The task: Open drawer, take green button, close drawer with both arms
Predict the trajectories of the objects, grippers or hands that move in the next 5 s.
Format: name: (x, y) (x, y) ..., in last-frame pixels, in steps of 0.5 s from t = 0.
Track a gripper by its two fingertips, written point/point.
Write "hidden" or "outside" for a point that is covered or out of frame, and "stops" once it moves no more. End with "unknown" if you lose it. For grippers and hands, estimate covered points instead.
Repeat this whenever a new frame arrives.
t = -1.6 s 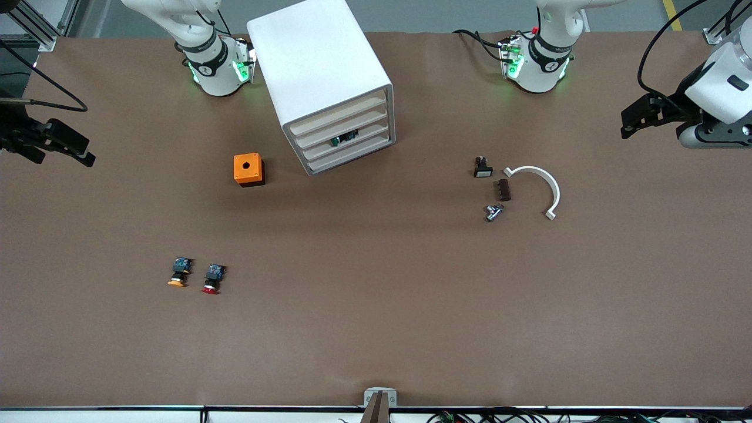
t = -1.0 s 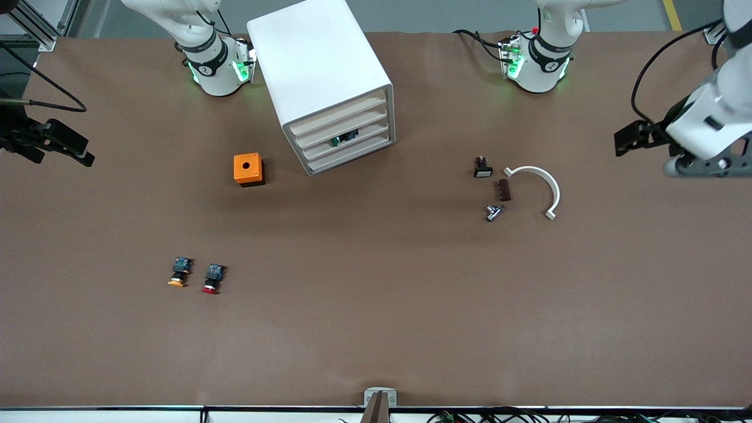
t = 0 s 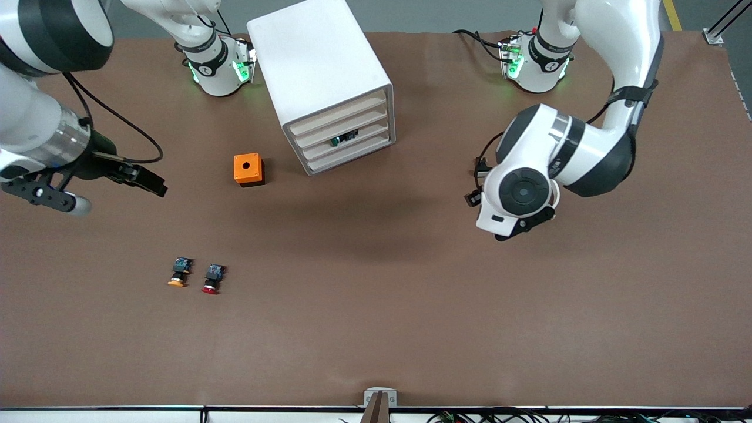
green push button: (344, 137) (344, 137) (344, 137) (344, 137) (344, 137) (344, 137) (345, 141) hidden hidden (353, 174) (353, 174)
white drawer: (334, 122) (334, 122) (334, 122) (334, 122) (334, 122) (334, 122) (337, 129) (343, 141) (349, 152) stops
robot's left gripper: (479, 194)/(513, 177) (438, 175)/(460, 149) (414, 162)/(423, 134) (401, 151)/(402, 128) (379, 140)/(376, 121) (370, 135)/(368, 125) (373, 146)/(372, 142) (382, 170)/(381, 165) (388, 190)/(385, 170) (421, 214)/(419, 183) (441, 223)/(449, 187)
robot's right gripper: (123, 179)/(162, 191) (170, 193)/(204, 211) (224, 204)/(252, 227) (261, 201)/(284, 228) (294, 195)/(314, 224) (309, 200)/(325, 233) (324, 194)/(343, 224) (336, 181)/(357, 208) (348, 170)/(366, 196) (352, 160)/(370, 184) (353, 158)/(371, 181)

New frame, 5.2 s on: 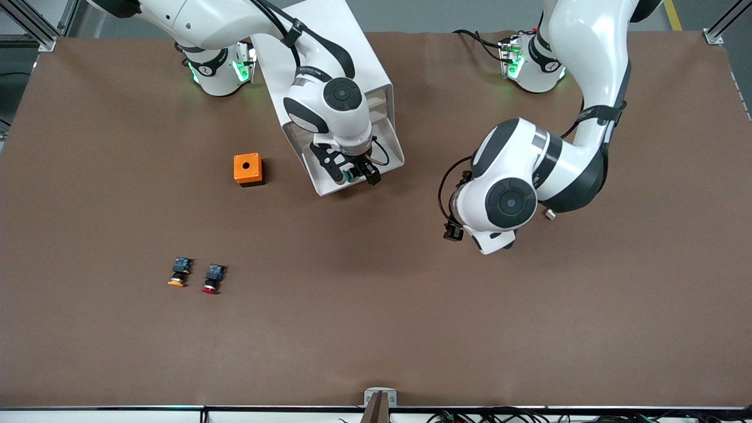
green push button: (353, 174) (353, 174) (352, 173) (348, 172) (302, 210) (277, 240) (252, 270) (241, 284) stops
robot's left gripper: (448, 224)/(458, 189) (462, 224)/(479, 189) (469, 218)/(493, 185) (478, 220)/(502, 187) (477, 219)/(502, 187) (472, 216)/(497, 185) (472, 216)/(497, 184) (471, 215)/(496, 184) (470, 215)/(495, 184) (469, 214)/(495, 183) (453, 214)/(480, 186)
robot's right gripper: (352, 158)/(370, 181) (357, 160)/(370, 176) (360, 163)/(368, 173) (351, 167)/(361, 176) (307, 205)/(321, 210) (238, 257)/(253, 259) (237, 275)/(250, 276) (235, 276)/(249, 276) (232, 277)/(250, 278) (211, 286)/(244, 287) (165, 269)/(203, 271)

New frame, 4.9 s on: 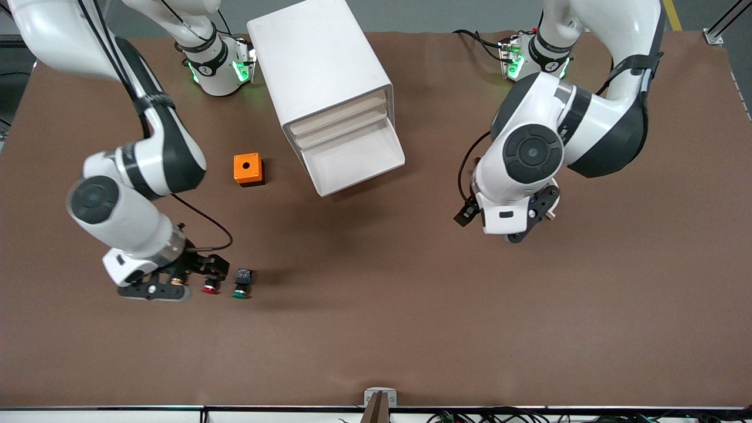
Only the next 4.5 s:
white drawer: (349, 152) (349, 152) (347, 147) (337, 129) (334, 122) stops
robot's left gripper: (464, 214)/(490, 184) (400, 216)/(432, 200) (360, 211)/(391, 205) (339, 184)/(368, 178) (327, 160)/(354, 151) (355, 198)/(385, 183) (468, 202)/(507, 189) (597, 180)/(641, 171) (621, 148)/(668, 140) (619, 132)/(667, 126)
robot's right gripper: (183, 275)/(221, 276) (100, 243)/(142, 246) (57, 192)/(102, 197) (53, 173)/(99, 177) (45, 171)/(91, 176) (28, 170)/(76, 176) stops

